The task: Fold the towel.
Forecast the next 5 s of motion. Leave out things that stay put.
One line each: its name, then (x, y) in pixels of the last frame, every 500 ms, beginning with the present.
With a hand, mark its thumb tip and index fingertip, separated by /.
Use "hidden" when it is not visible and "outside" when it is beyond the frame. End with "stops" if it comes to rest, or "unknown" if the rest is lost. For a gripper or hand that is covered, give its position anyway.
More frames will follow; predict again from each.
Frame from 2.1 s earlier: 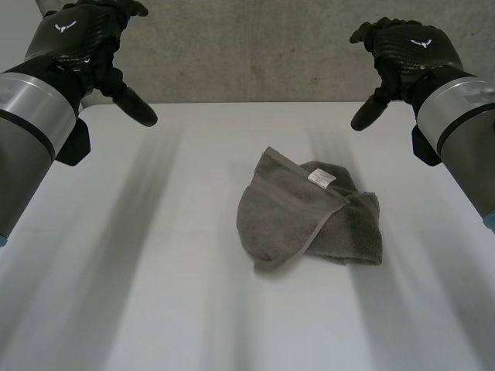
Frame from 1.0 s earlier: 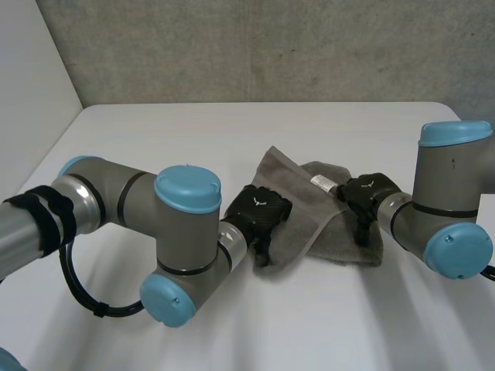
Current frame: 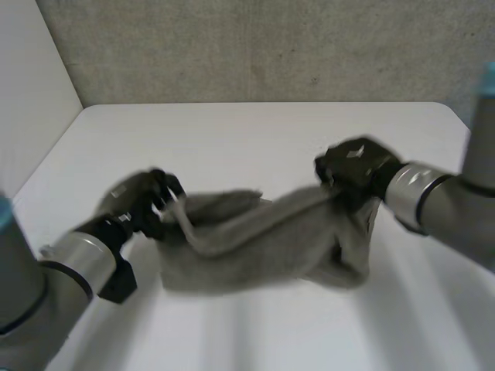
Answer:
gray towel: (268, 239) (275, 256) (275, 256) (274, 252) (267, 242) (261, 231) (258, 227) (251, 221) (239, 211) (231, 207) (237, 213)
left hand: (166, 237)/(183, 200) (204, 276)/(223, 202) (217, 264)/(250, 211) (212, 274)/(238, 241) (202, 263)/(224, 219) (192, 252)/(209, 197) (191, 272)/(221, 219) (158, 264)/(180, 212) (98, 223)/(90, 164) (88, 218)/(75, 159) (115, 248)/(125, 189)
right hand: (348, 207)/(323, 179) (347, 248)/(301, 205) (328, 241)/(294, 198) (325, 235)/(298, 206) (332, 240)/(303, 209) (339, 246)/(308, 213) (344, 255)/(312, 219) (347, 259)/(316, 222) (349, 259)/(319, 221) (354, 255)/(325, 218) (356, 252)/(330, 216)

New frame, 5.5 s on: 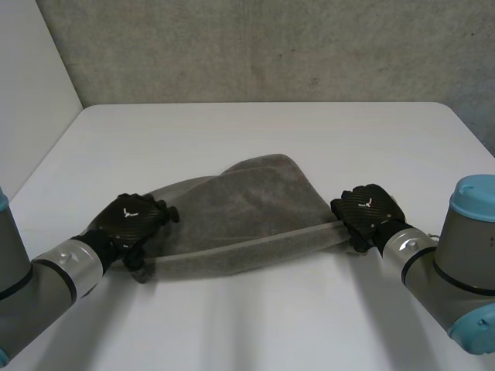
gray towel: (244, 219) (241, 218) (246, 178) (236, 136) (221, 65) (232, 120) (243, 176) (248, 184) (251, 181) (254, 178) (258, 176)
left hand: (143, 278)/(176, 219) (114, 276)/(144, 232) (80, 161)/(96, 121) (108, 182)/(124, 147) outside outside (126, 236)/(146, 196) (125, 236)/(144, 195) (123, 236)/(142, 195) (121, 236)/(139, 194) (108, 222)/(127, 173)
right hand: (359, 249)/(336, 214) (361, 247)/(339, 212) (394, 166)/(368, 132) (387, 169)/(356, 141) outside outside (373, 216)/(346, 185) (376, 213)/(354, 187) (380, 209)/(363, 188) (384, 206)/(372, 190) (403, 190)/(389, 170)

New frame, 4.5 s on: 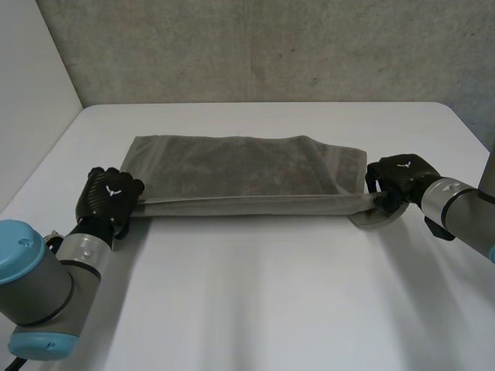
gray towel: (254, 178) (258, 176) (270, 189) (272, 207) (266, 206) (260, 205) (266, 205) (287, 207) (309, 209) (275, 217) (275, 216)
left hand: (121, 236)/(139, 194) (108, 222)/(127, 173) (110, 221)/(135, 164) (125, 235)/(153, 179) (127, 229)/(153, 167) (129, 224)/(153, 156) (131, 218)/(152, 145) (134, 211)/(150, 135) (138, 205)/(148, 126) (144, 213)/(157, 134) (164, 216)/(181, 136)
right hand: (384, 206)/(372, 190) (403, 190)/(389, 170) (426, 175)/(416, 154) (436, 188)/(424, 163) (425, 200)/(411, 163) (414, 213)/(397, 162) (403, 207)/(384, 153) (393, 172)/(375, 129) (382, 137)/(365, 105) (268, 226)/(227, 171) (344, 238)/(321, 195)

